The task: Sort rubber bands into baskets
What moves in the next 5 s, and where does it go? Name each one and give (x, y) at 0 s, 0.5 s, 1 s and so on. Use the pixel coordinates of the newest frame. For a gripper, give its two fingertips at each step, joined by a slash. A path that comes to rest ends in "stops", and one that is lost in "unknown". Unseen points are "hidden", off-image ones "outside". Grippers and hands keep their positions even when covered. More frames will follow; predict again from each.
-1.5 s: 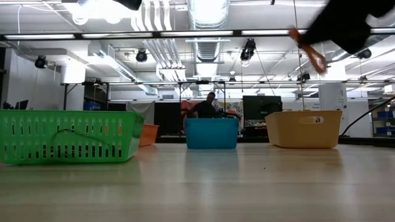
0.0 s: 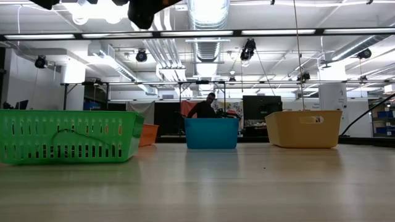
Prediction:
robot's left gripper: outside outside (166, 43)/(166, 43) (138, 107)/(138, 107) (135, 115)/(135, 115) (139, 95)/(142, 92) (97, 3)/outside (92, 16)/(89, 12) (97, 43)/(94, 41) (98, 44)/(95, 42) (99, 49)/(96, 47)
robot's right gripper: outside outside (194, 4)/(201, 6) (205, 35)/(213, 36) (207, 44)/(214, 44) (210, 51)/(215, 51) (254, 17)/(256, 21) (307, 2)/(304, 11) (319, 7)/(315, 11) (317, 10)/(314, 13) (317, 10)/(314, 13)

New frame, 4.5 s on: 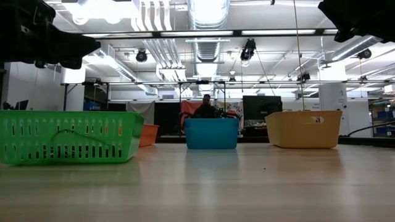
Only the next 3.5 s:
robot's left gripper: (98, 44)/(95, 42) (99, 49)/(96, 47) (100, 52)/(97, 51) (101, 56)/(98, 54) (102, 60)/(98, 58) stops

